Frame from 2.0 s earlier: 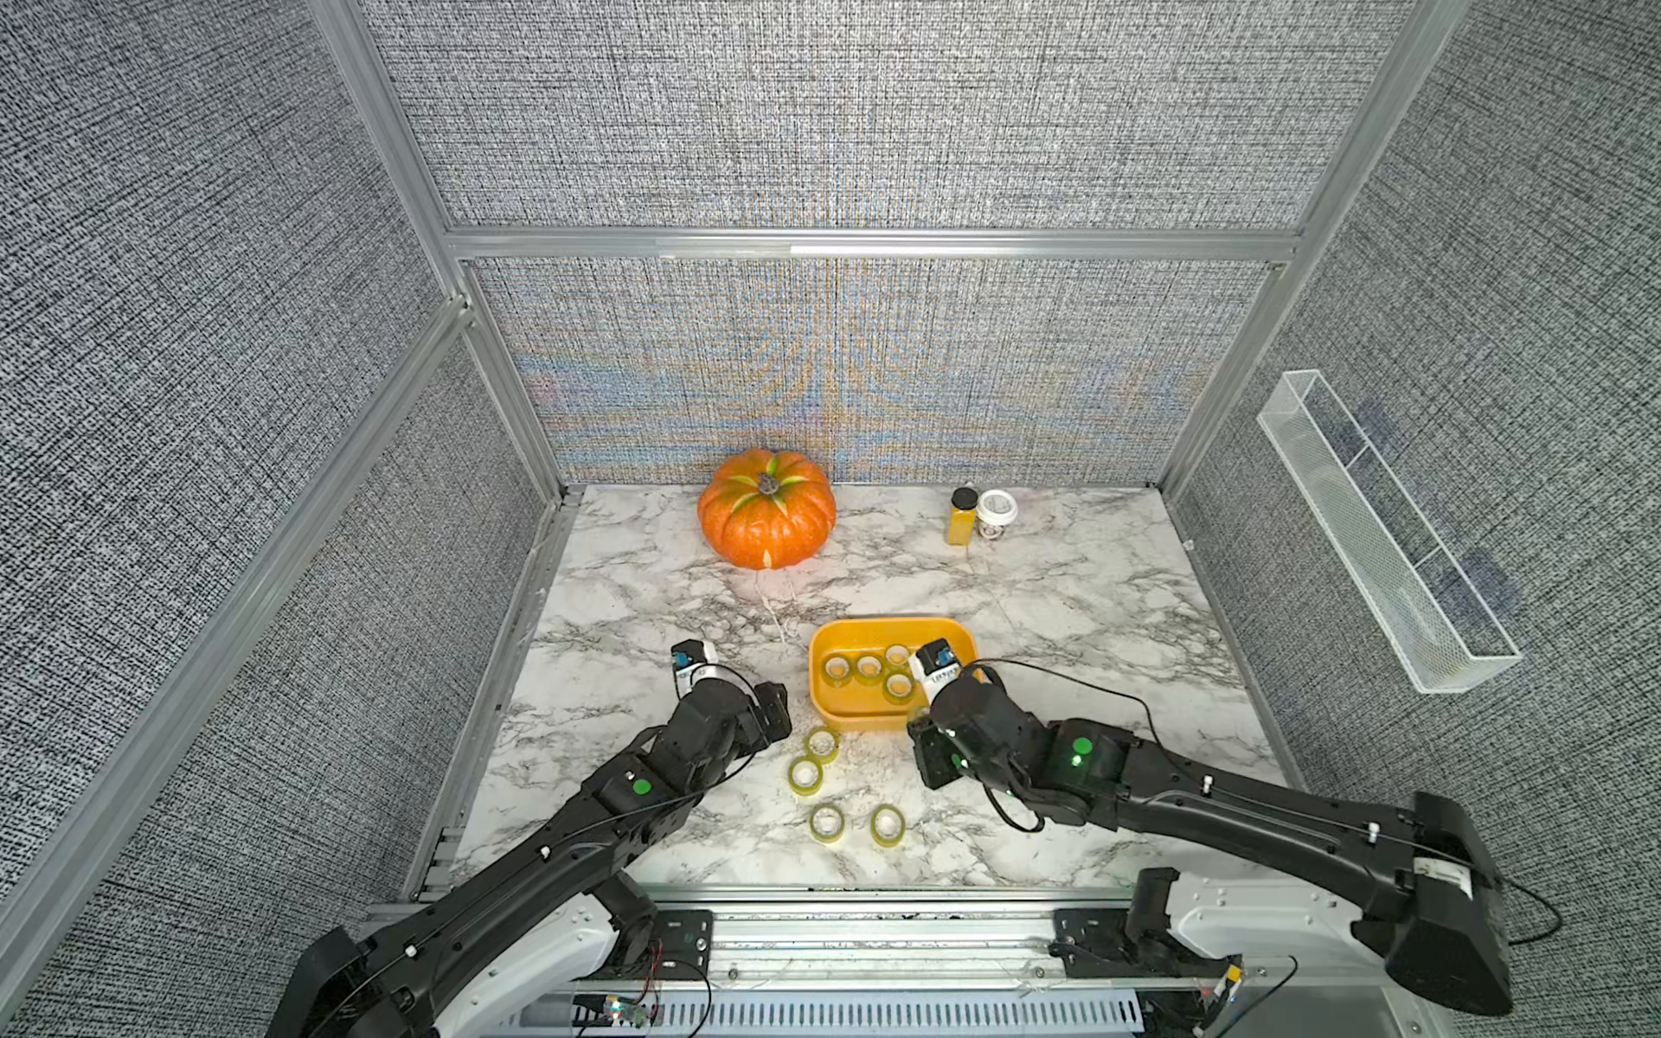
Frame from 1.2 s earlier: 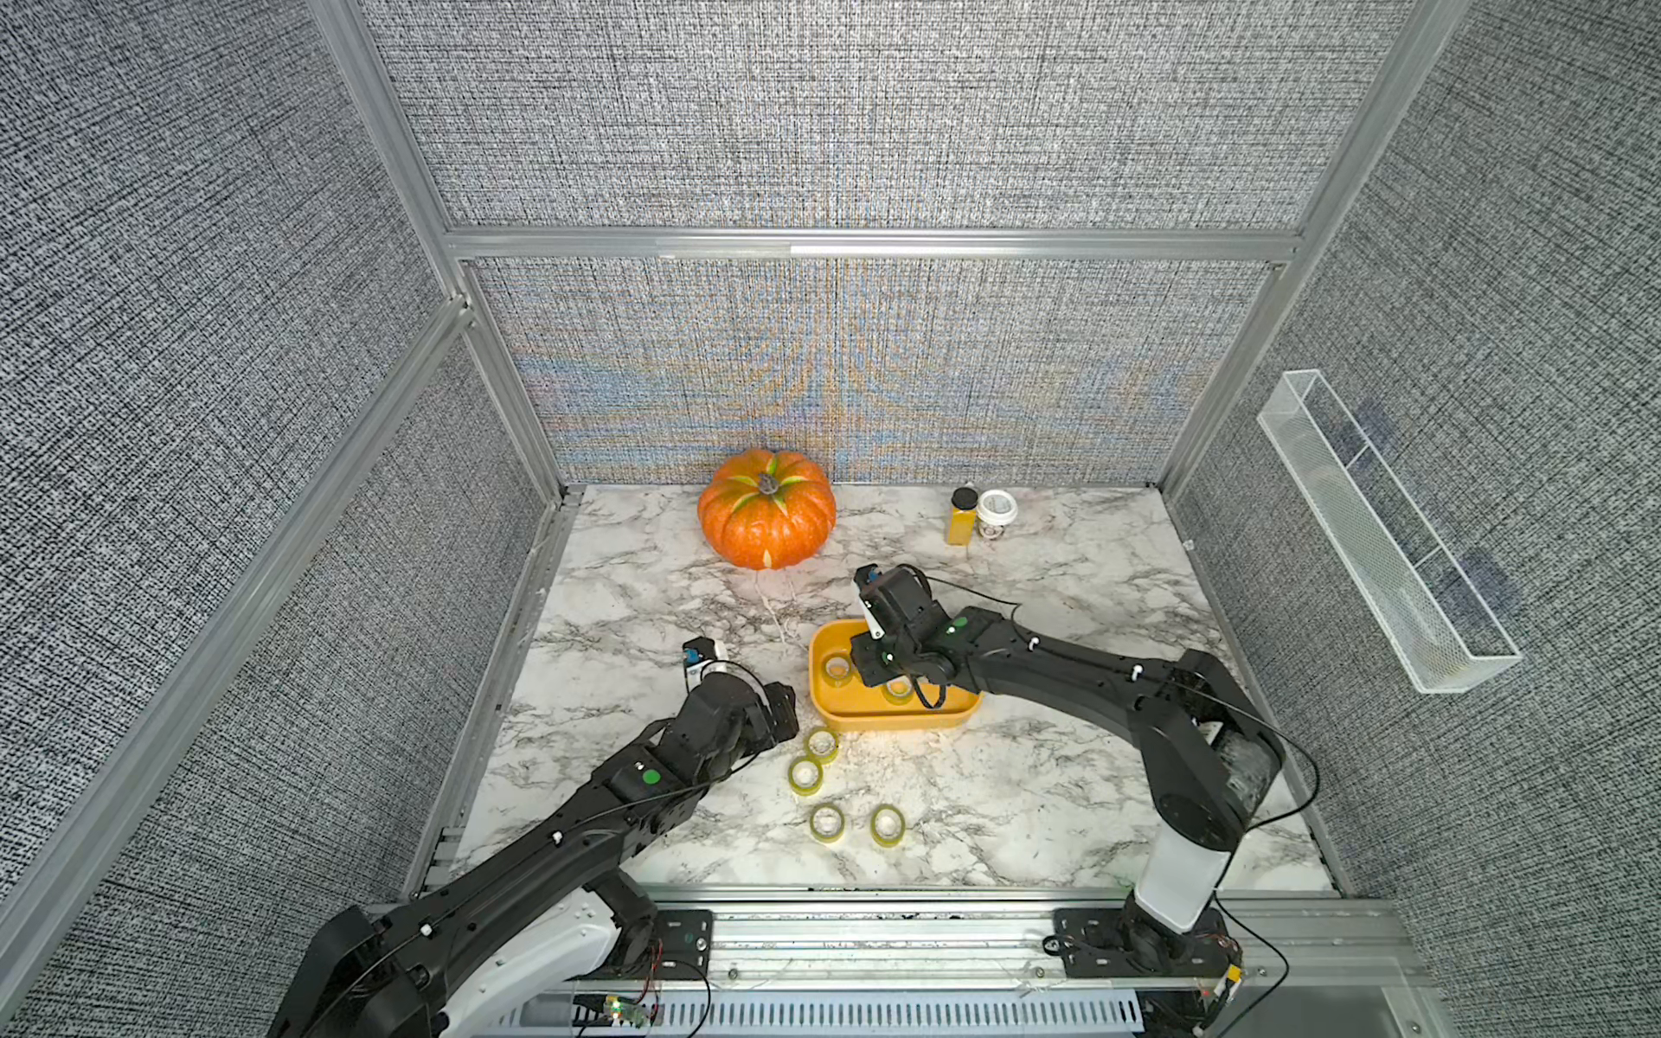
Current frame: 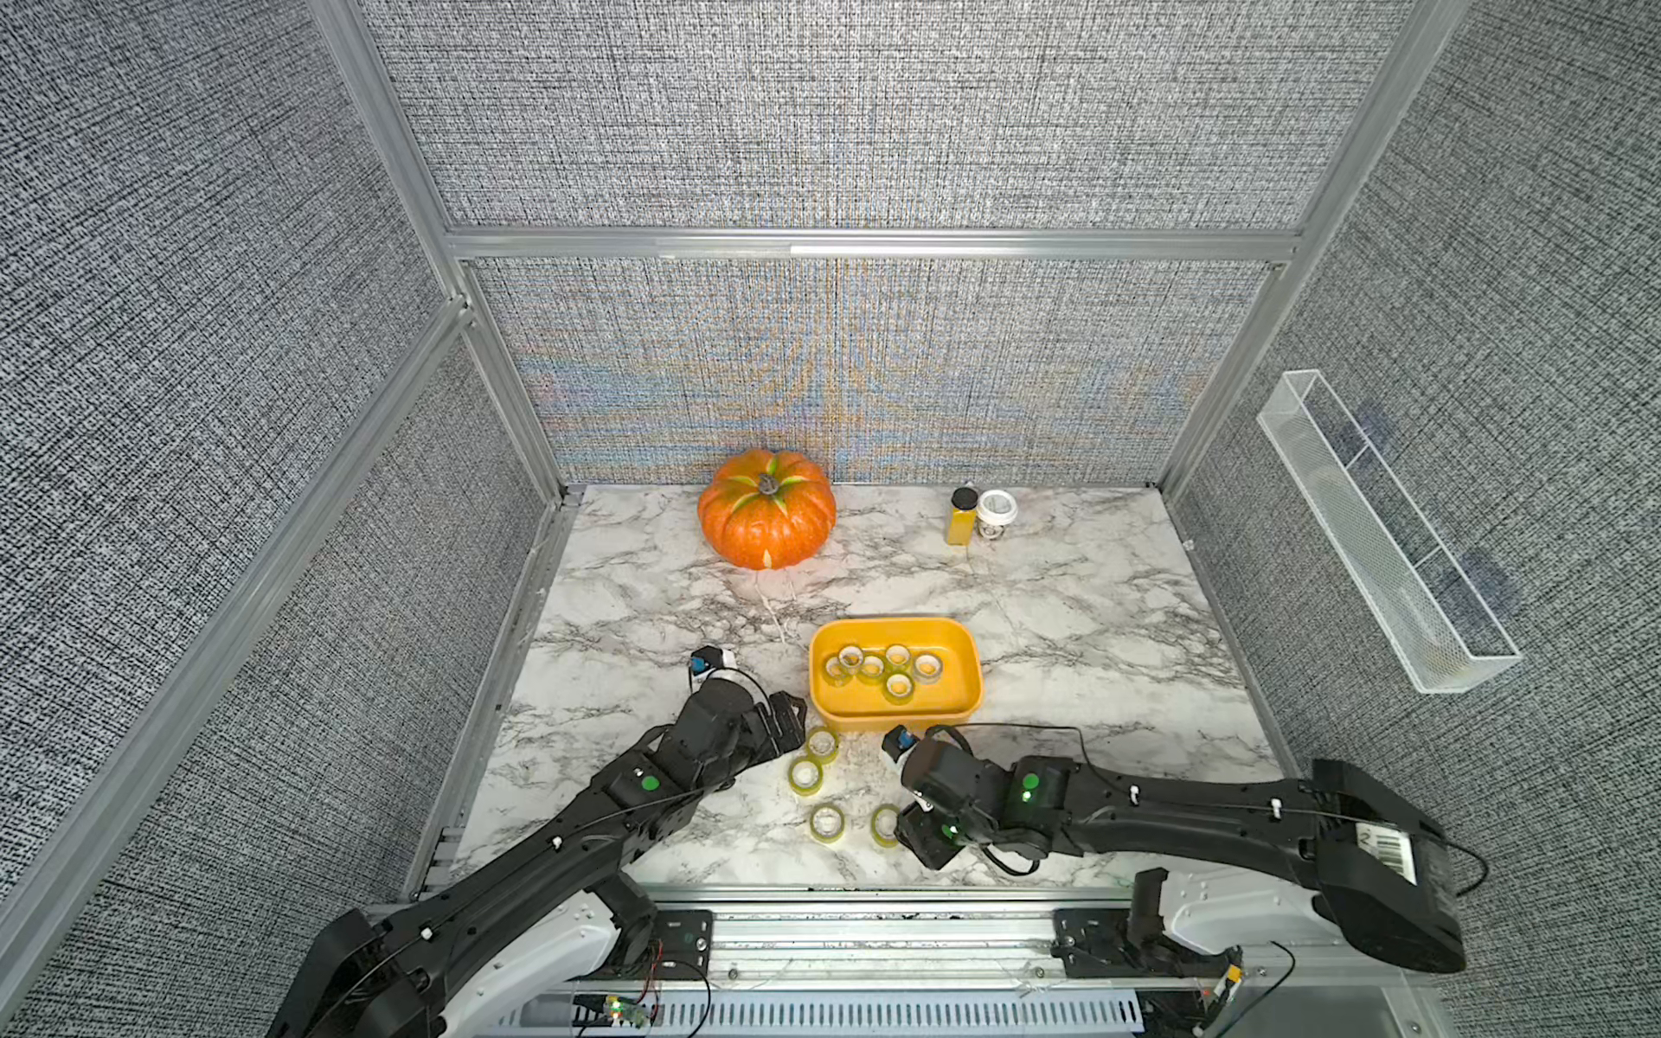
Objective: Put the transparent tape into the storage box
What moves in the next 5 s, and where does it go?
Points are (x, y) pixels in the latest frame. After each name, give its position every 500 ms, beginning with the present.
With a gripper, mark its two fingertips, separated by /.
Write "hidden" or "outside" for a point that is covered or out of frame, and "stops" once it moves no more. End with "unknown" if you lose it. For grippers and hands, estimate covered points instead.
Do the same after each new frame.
transparent tape roll: (888, 825) (890, 833) hidden (921, 763) (915, 692) (897, 665) (881, 662) stops
robot's left gripper: (747, 726)/(804, 705) (742, 729)/(799, 707) (752, 740)/(810, 720) (769, 733)/(825, 715) (784, 699)/(841, 681) (772, 683)/(830, 665) (746, 692)/(803, 672) (715, 727)/(771, 703) (705, 717)/(761, 691) stops
robot's right gripper: (896, 835)/(920, 816) (892, 830)/(914, 812) (907, 819)/(914, 813) (922, 767)/(930, 763) (929, 675)/(937, 673) (892, 653)/(900, 651) (883, 647)/(909, 640) (873, 744)/(898, 730) (817, 769)/(843, 759) (815, 782)/(842, 772) (921, 794)/(949, 788)

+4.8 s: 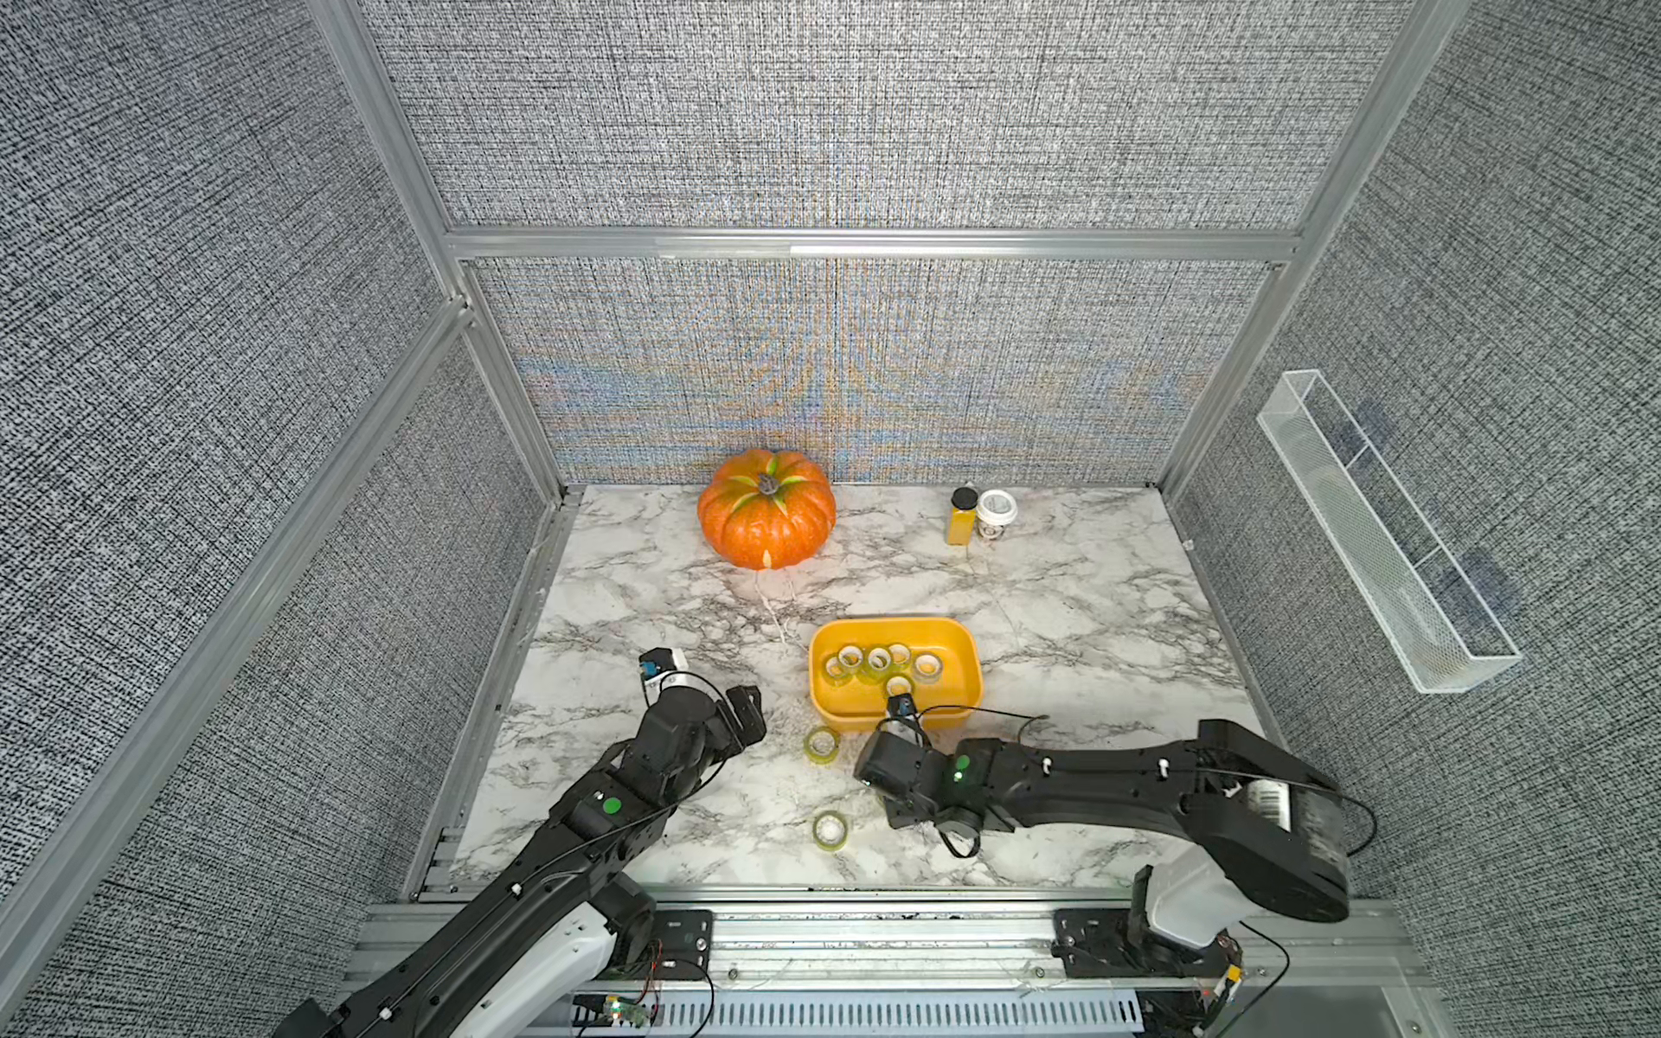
transparent tape roll: hidden (921, 802) hidden hidden hidden hidden hidden (903, 662) stops
robot's right gripper: (891, 789)/(918, 781) (923, 789)/(951, 782) (890, 809)/(916, 798) (892, 787)/(898, 785) (880, 668)/(888, 665) (880, 662)/(907, 654) (881, 660)/(912, 650) (876, 761)/(902, 744) (838, 827)/(863, 806) (828, 831)/(853, 810) (854, 817)/(875, 801)

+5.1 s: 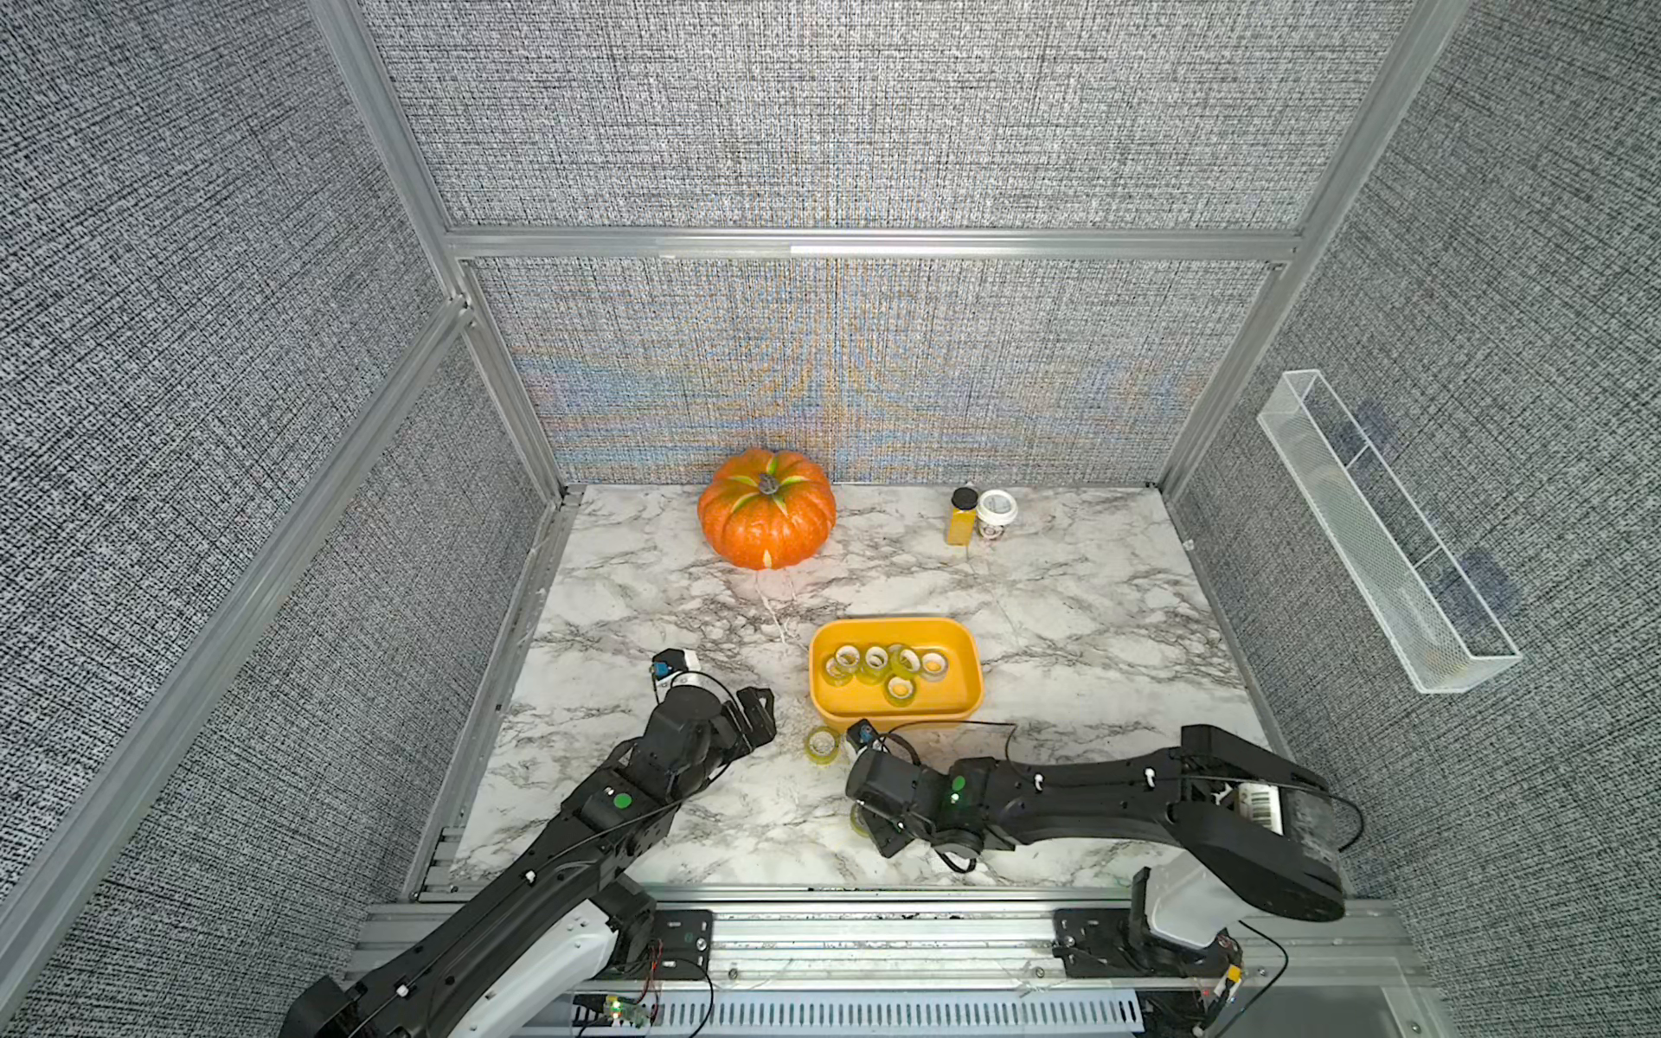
transparent tape roll: (867, 820) (924, 802) (960, 783) (955, 738) (908, 679) (869, 698) (869, 698) hidden (867, 693) stops
robot's left gripper: (714, 719)/(770, 695) (727, 725)/(784, 703) (740, 728)/(796, 707) (740, 729)/(795, 709) (750, 731)/(805, 711) (741, 736)/(796, 715) (722, 702)/(780, 682) (706, 701)/(765, 680) (701, 712)/(761, 691) (702, 716)/(760, 692) (671, 718)/(730, 688)
robot's right gripper: (867, 815)/(889, 799) (923, 798)/(946, 788) (964, 790)/(975, 788) (958, 731)/(964, 730) (914, 668)/(919, 667) (879, 672)/(911, 663) (861, 742)/(891, 733) (820, 735)/(854, 730) (866, 764)/(900, 757) (843, 772)/(874, 758) (814, 781)/(840, 761)

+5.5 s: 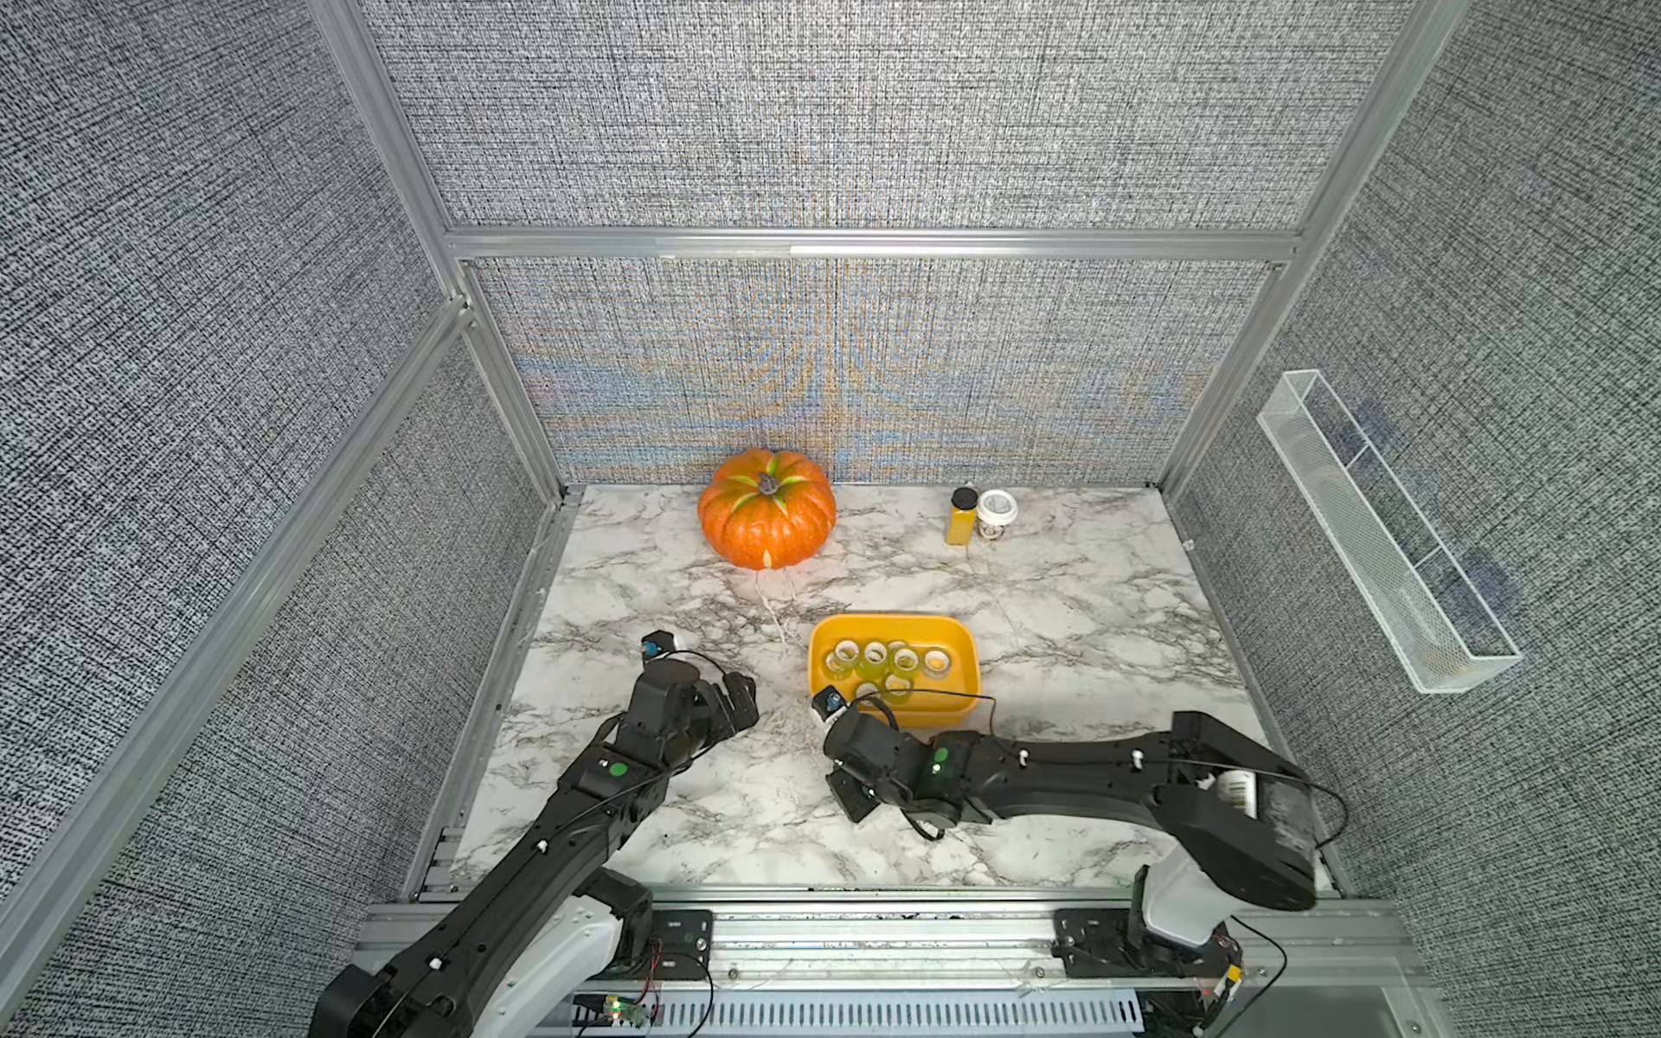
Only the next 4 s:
robot's left gripper: (694, 707)/(753, 684) (737, 669)/(794, 658) (692, 662)/(756, 648) (602, 654)/(675, 632) (573, 651)/(641, 629) (582, 621)/(650, 606) stops
robot's right gripper: (836, 767)/(840, 765) (866, 683)/(870, 681) (850, 682)/(901, 656) (1012, 609)/(1085, 614) (1067, 634)/(1138, 645) (1084, 631)/(1152, 643) (1075, 623)/(1142, 632) stops

